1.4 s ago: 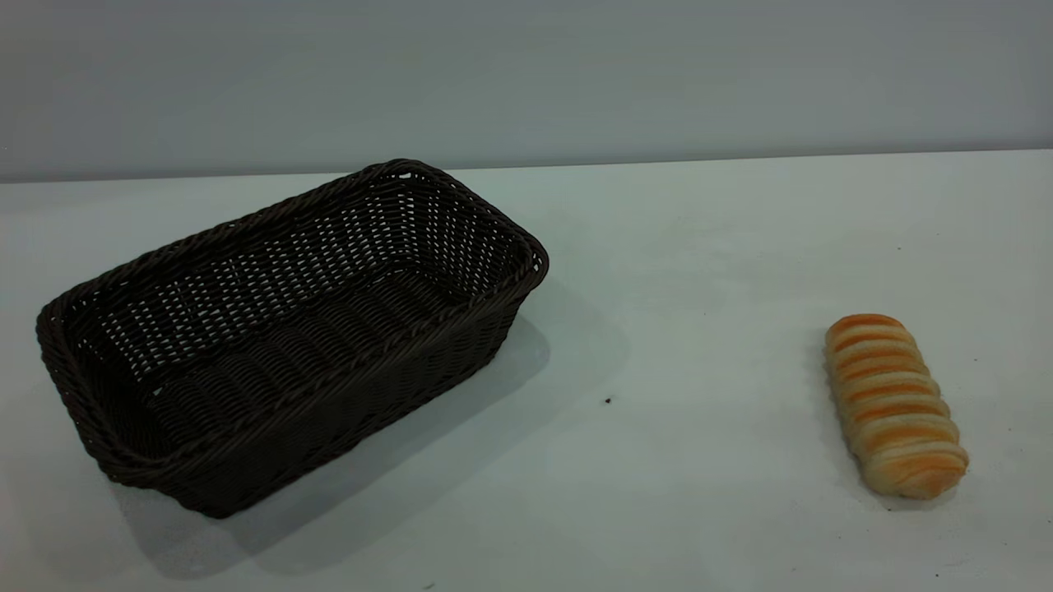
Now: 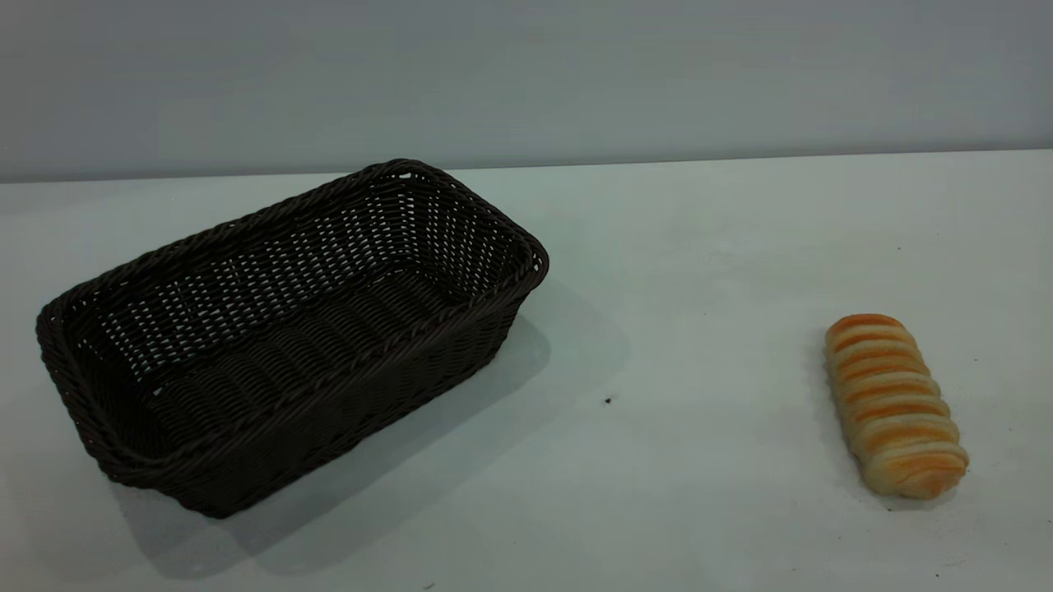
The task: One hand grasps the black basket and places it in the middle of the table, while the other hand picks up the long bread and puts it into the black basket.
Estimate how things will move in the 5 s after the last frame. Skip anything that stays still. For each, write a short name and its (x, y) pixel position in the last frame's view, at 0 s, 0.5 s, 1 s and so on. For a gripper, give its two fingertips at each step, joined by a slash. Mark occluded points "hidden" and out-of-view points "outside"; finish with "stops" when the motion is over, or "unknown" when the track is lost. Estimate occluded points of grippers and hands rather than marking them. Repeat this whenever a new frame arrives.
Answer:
black wicker basket: (293, 337) (293, 337) (293, 337) (293, 337) (293, 337) (293, 337) (293, 337) (296, 332) (312, 322) (338, 335) (345, 333)
robot's left gripper: outside outside outside outside outside outside/(60, 388) (48, 388)/(116, 361) (65, 408)/(132, 382) (74, 391)/(140, 368) (78, 382)/(144, 359) (71, 400)/(138, 378)

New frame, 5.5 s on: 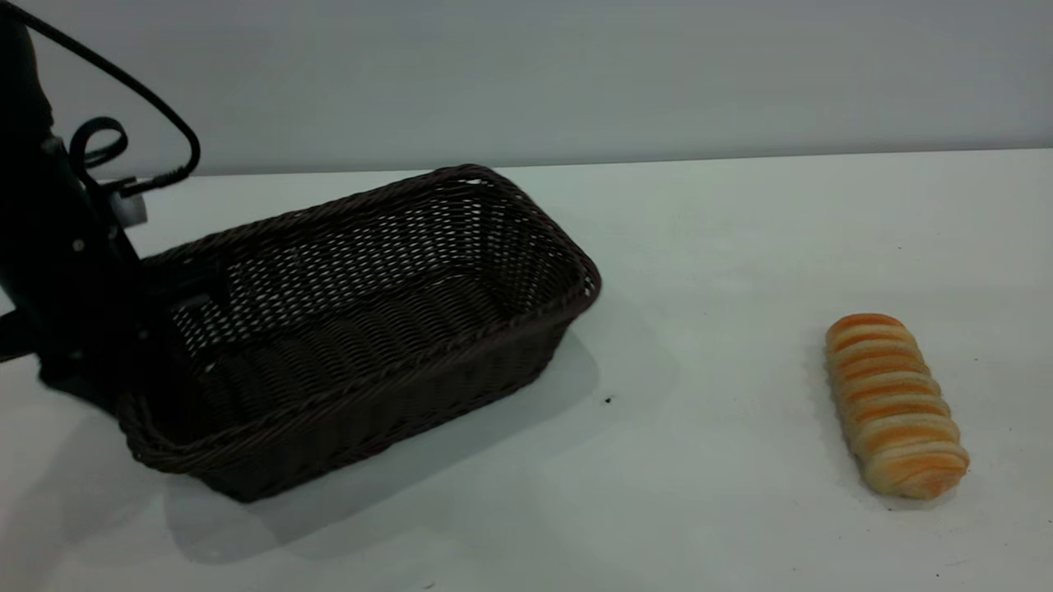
black wicker basket: (352, 331) (402, 348) (452, 366) (472, 373) stops
long ridged bread: (895, 406) (895, 406) (895, 406) (895, 406) (895, 406) (896, 406) (898, 404) (853, 342) (777, 240) (673, 222) (601, 337)
robot's left gripper: (140, 426)/(180, 414) (208, 335)/(227, 331) (264, 395)/(282, 392) (223, 380)/(309, 368) (173, 182)/(248, 174) outside outside outside outside outside outside
robot's right gripper: outside outside outside outside (980, 322)/outside (897, 347)/(968, 342) (862, 410)/(926, 405) (891, 397)/(898, 396) (846, 193)/(852, 192) (628, 204)/(634, 202) (592, 251)/(635, 233)

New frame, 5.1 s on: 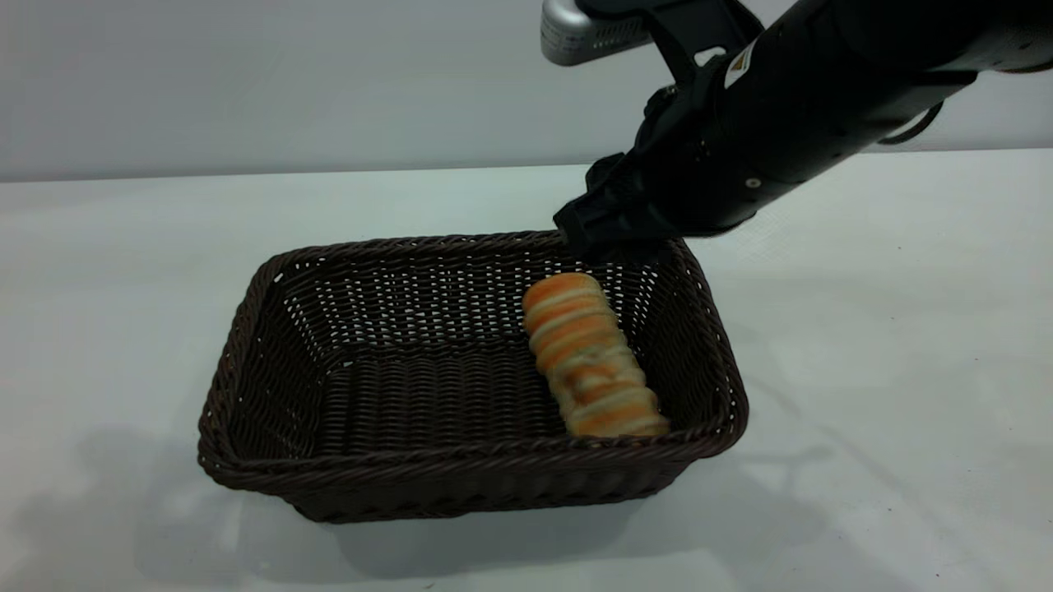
robot's right gripper: (591, 245)/(635, 226) (768, 72)/(803, 62) outside outside outside outside outside outside outside outside outside

